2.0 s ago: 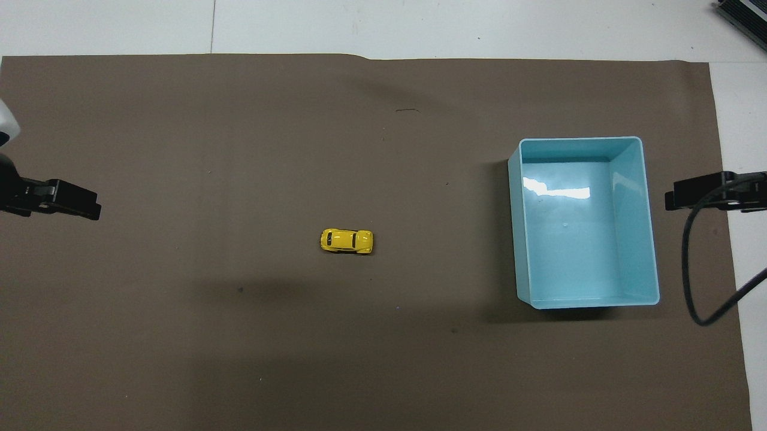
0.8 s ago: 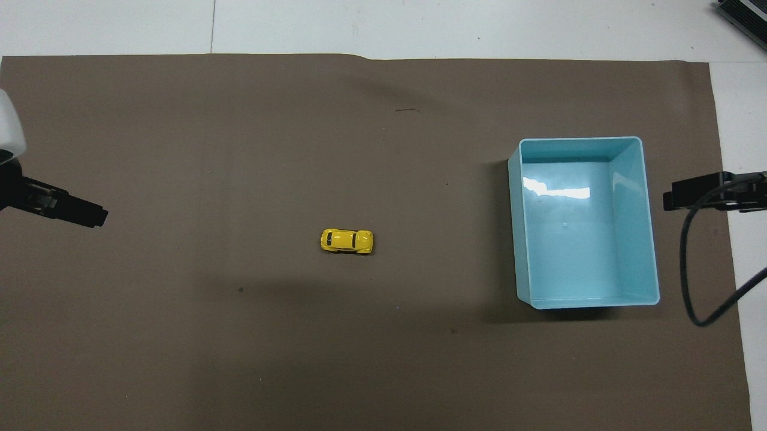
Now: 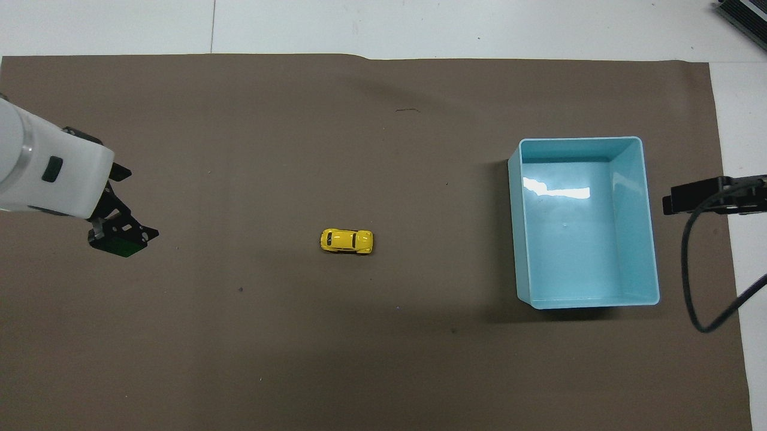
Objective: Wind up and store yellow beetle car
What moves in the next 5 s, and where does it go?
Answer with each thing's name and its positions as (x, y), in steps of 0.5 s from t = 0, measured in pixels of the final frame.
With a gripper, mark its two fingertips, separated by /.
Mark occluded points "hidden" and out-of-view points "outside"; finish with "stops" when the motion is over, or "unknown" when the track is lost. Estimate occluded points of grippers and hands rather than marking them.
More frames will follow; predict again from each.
yellow toy beetle car: (348, 241) (348, 241) (348, 241) (348, 241) (348, 241) (349, 243) (346, 243) (330, 240) (311, 237) (288, 232) (270, 228)
robot's left gripper: (146, 232)/(119, 177) (213, 219)/(205, 165) (288, 230)/(288, 182) (326, 252)/(326, 207) (345, 269)/(343, 226) (348, 257)/(345, 233) (346, 254)/(344, 235) (328, 251)/(326, 231) (307, 245)/(305, 225) (286, 240)/(285, 220) (263, 235)/(263, 215)

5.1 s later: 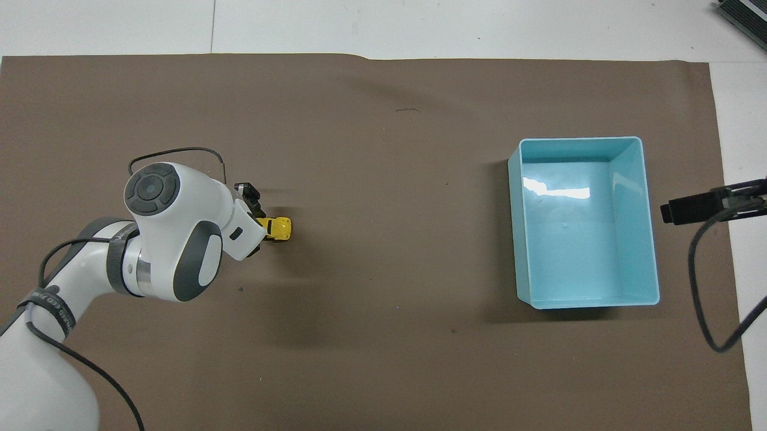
yellow toy beetle car: (266, 227) (304, 231) (424, 242) (481, 248) (488, 248) stops
robot's left gripper: (261, 234)/(261, 215) (249, 230)/(248, 186) (236, 218)/(218, 174) (187, 187)/(149, 154) (171, 178)/(119, 166) (135, 178)/(74, 173) (83, 205)/(16, 204) (73, 210)/(2, 208) stops
robot's right gripper: (737, 201)/(669, 213) (737, 201)/(669, 214) (729, 202)/(667, 230) (665, 199)/(629, 254) (585, 188)/(578, 251) (536, 193)/(541, 249) (509, 211)/(516, 262) (501, 215)/(506, 262) (496, 217)/(500, 262) (491, 222)/(495, 265) (488, 230)/(491, 261)

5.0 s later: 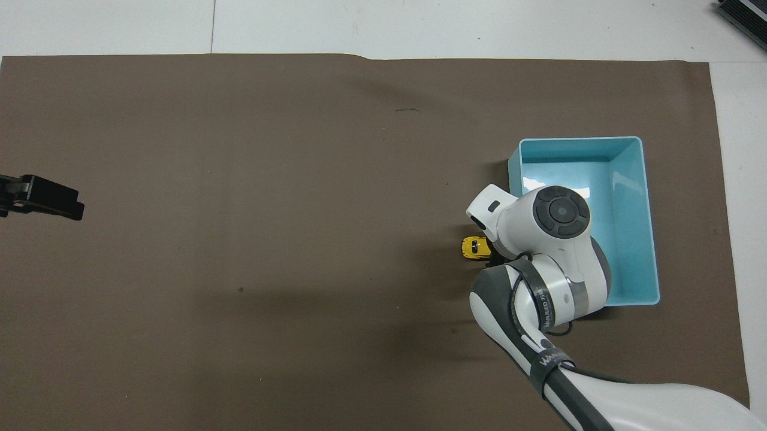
yellow toy beetle car: (488, 248) (484, 246) (474, 241) (474, 231) (513, 220) (577, 217) (592, 231) (581, 234) (573, 236) (568, 236) (564, 235)
robot's right gripper: (488, 229)/(492, 262) (486, 236)/(488, 256) (473, 229)/(474, 249) (474, 218)/(475, 239) (508, 209)/(508, 232) (582, 203)/(583, 226) (594, 219)/(595, 241) (580, 222)/(582, 242) (576, 223)/(578, 244) (569, 226)/(571, 245) (572, 208)/(577, 250)

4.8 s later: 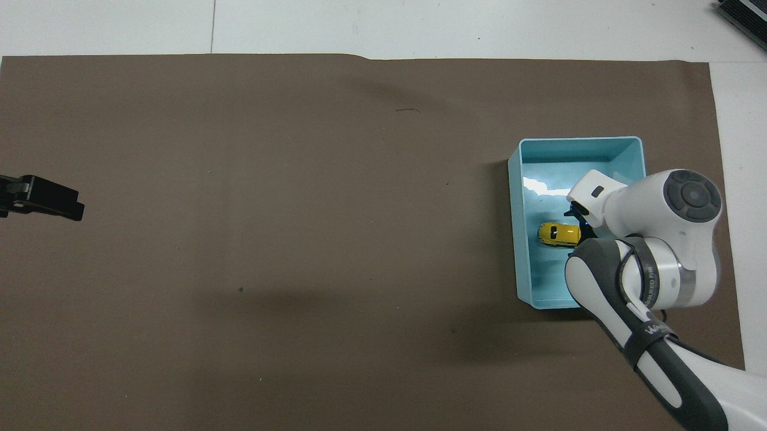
robot's right gripper: (569, 216)/(573, 251) (583, 184)/(588, 230) (611, 164)/(602, 213) (672, 174)/(636, 218) (709, 183)/(653, 204) (720, 186)/(657, 194) (726, 183)/(663, 191) (725, 183)/(661, 191) (727, 187)/(664, 196) (727, 193)/(664, 200) (724, 184)/(659, 194)

